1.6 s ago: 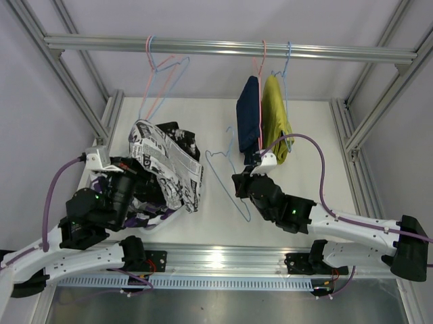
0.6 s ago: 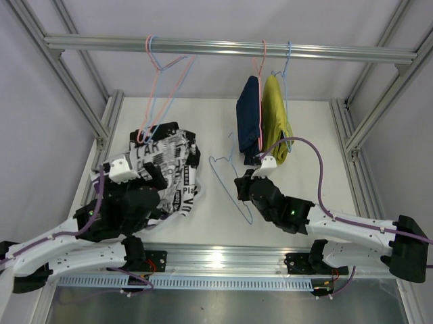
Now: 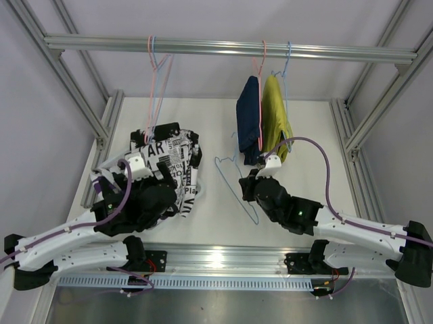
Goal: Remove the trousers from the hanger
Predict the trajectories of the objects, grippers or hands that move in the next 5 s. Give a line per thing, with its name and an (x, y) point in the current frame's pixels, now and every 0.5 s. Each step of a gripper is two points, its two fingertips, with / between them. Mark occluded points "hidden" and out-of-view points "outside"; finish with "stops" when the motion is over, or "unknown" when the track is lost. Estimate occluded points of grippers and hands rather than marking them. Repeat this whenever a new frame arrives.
blue wire hanger: (236, 179) (230, 152) (223, 127) (211, 104) (213, 85) (214, 86) (216, 93) stops
left gripper: (137, 163)/(163, 163) (133, 148)/(162, 147) (125, 138)/(158, 136) (118, 144)/(152, 140) (122, 144)/(156, 140) (122, 144)/(156, 140) (124, 144)/(158, 141) (124, 144)/(158, 141) (125, 144)/(160, 142) (127, 144)/(161, 142) (130, 143)/(164, 142)
right gripper: (240, 180)/(243, 178) (234, 155)/(237, 154) (226, 130)/(229, 129) (212, 109)/(215, 108) (211, 87)/(214, 86) (209, 85)/(212, 84) (210, 92)/(216, 91) (210, 99)/(220, 99) (235, 98)/(247, 97) (251, 92)/(262, 91) (250, 96)/(261, 93)

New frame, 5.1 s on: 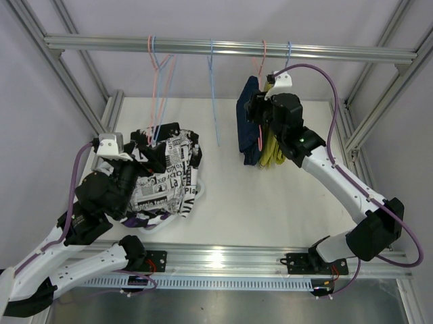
navy blue trousers: (248, 120) (248, 120) (245, 120) (240, 121) (245, 129) (242, 130) (248, 132) (252, 135) (253, 150) (252, 161) (253, 166)
pink wire hanger: (259, 96) (259, 96) (255, 95) (252, 95) (248, 95) (249, 91) (255, 94) (263, 99) (265, 114) (262, 128) (261, 134)
left gripper: (131, 143)/(165, 142) (132, 143)/(166, 143) (132, 143)/(166, 143) (132, 143)/(166, 143) (133, 143)/(166, 143) (133, 143)/(166, 143) (142, 146)/(174, 149) (156, 151)/(187, 159) (184, 160)/(216, 173) (200, 167)/(233, 179) (214, 178)/(244, 190)
right gripper: (249, 98)/(260, 94) (247, 109)/(256, 104) (250, 108)/(255, 105) (251, 108)/(254, 106) (249, 107)/(252, 105) (251, 102)/(254, 100) (257, 107)/(259, 105) (265, 114)/(267, 112) (264, 128)/(266, 127) (260, 140)/(262, 139) (258, 146)/(261, 145)

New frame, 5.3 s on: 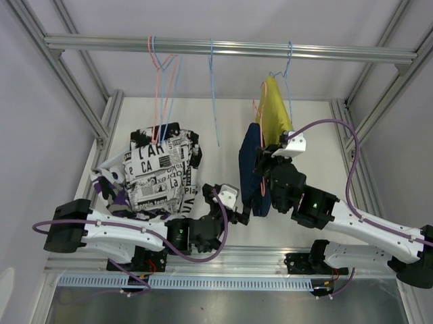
navy blue trousers: (254, 169) (253, 171) (250, 171) (249, 171) (249, 171) (249, 171) (246, 172) (236, 181) (233, 187) (238, 183) (240, 177)
pink wire hanger: (260, 138) (258, 145) (257, 148) (258, 149) (260, 150) (259, 152) (257, 156) (252, 158) (251, 159) (256, 158) (259, 155)
left gripper: (224, 187)/(252, 200) (231, 191)/(259, 204) (237, 190)/(263, 204) (243, 183)/(265, 196) (250, 180)/(262, 187) (249, 176)/(254, 179) (242, 171)/(245, 173) (233, 169)/(236, 170) (229, 171)/(233, 173) (230, 174)/(233, 176) (231, 175)/(234, 176)
right gripper: (258, 149)/(260, 148) (256, 155)/(259, 154) (255, 158)/(258, 157) (257, 160)/(260, 158) (259, 161)/(262, 160) (258, 162)/(261, 161) (256, 167)/(259, 165) (254, 171)/(257, 169) (255, 172)/(258, 170) (257, 170)/(260, 168) (260, 167)/(263, 165)

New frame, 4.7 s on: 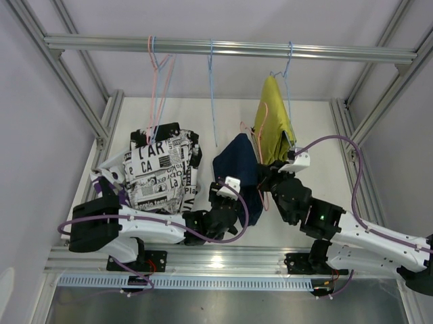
navy blue trousers: (239, 177) (241, 177) (240, 177) (238, 175) (233, 178) (235, 183) (227, 171) (176, 161) (147, 162) (132, 173) (136, 180)
blue wire hanger: (212, 93) (216, 93) (212, 93) (213, 93) (215, 93) (212, 93) (206, 89) (204, 83) (203, 86) (214, 93) (215, 93)
pink wire hanger: (257, 155) (260, 156) (258, 159) (258, 161) (257, 164) (255, 167) (255, 171) (254, 173) (254, 174) (253, 176) (254, 178)
left gripper: (230, 176)/(233, 177) (231, 175)/(235, 176) (233, 169)/(237, 170) (235, 166)/(238, 167) (229, 163)/(232, 165) (223, 164)/(226, 166) (211, 159)/(214, 161) (163, 157)/(166, 159) (129, 158)/(132, 160) (115, 162)/(118, 164) (126, 166)/(129, 168)
right gripper: (258, 166)/(261, 165) (261, 167)/(264, 166) (260, 171)/(263, 170) (259, 173)/(262, 172) (261, 177)/(264, 175) (258, 179)/(261, 178) (257, 183)/(260, 182) (257, 185)/(260, 184) (257, 186)/(260, 184) stops

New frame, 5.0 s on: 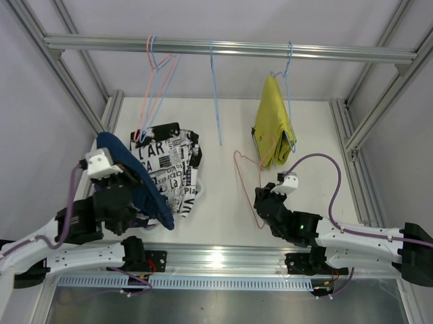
navy blue trousers: (137, 180) (152, 182) (158, 182) (164, 181) (168, 179) stops
pink wire hanger: (254, 178) (254, 178) (254, 179) (254, 180) (252, 180) (250, 169) (248, 138) (238, 105) (244, 84) (240, 83) (237, 89)
left gripper: (127, 167)/(130, 169) (157, 168)/(166, 170) (168, 159)/(189, 159) (156, 141)/(183, 143) (153, 129)/(181, 129) (144, 115)/(177, 114) (147, 133)/(179, 136) (140, 133)/(174, 137) stops
right gripper: (256, 189)/(259, 188) (257, 190)/(260, 188) (258, 190)/(260, 189) (257, 191)/(260, 190) (256, 191)/(258, 190) (255, 179)/(258, 178) (252, 150)/(255, 149) (236, 122)/(238, 122) (239, 102)/(242, 101) (234, 94)/(237, 93) (232, 98)/(236, 97)

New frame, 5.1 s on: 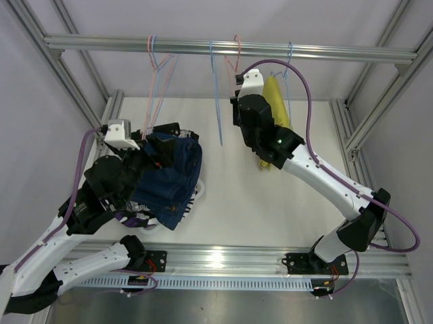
left gripper: (139, 134)/(175, 139) (140, 134)/(175, 139) (142, 134)/(177, 138) (145, 134)/(179, 139) (145, 134)/(179, 139) (145, 134)/(179, 139) (146, 134)/(181, 139) (147, 134)/(182, 139) (151, 134)/(184, 140) (153, 134)/(187, 141) (156, 134)/(189, 141)
right gripper: (232, 99)/(235, 98) (240, 95)/(251, 94) (263, 96)/(275, 90) (296, 87)/(313, 72) (279, 97)/(302, 79) (274, 103)/(285, 99) (275, 100)/(277, 98) stops

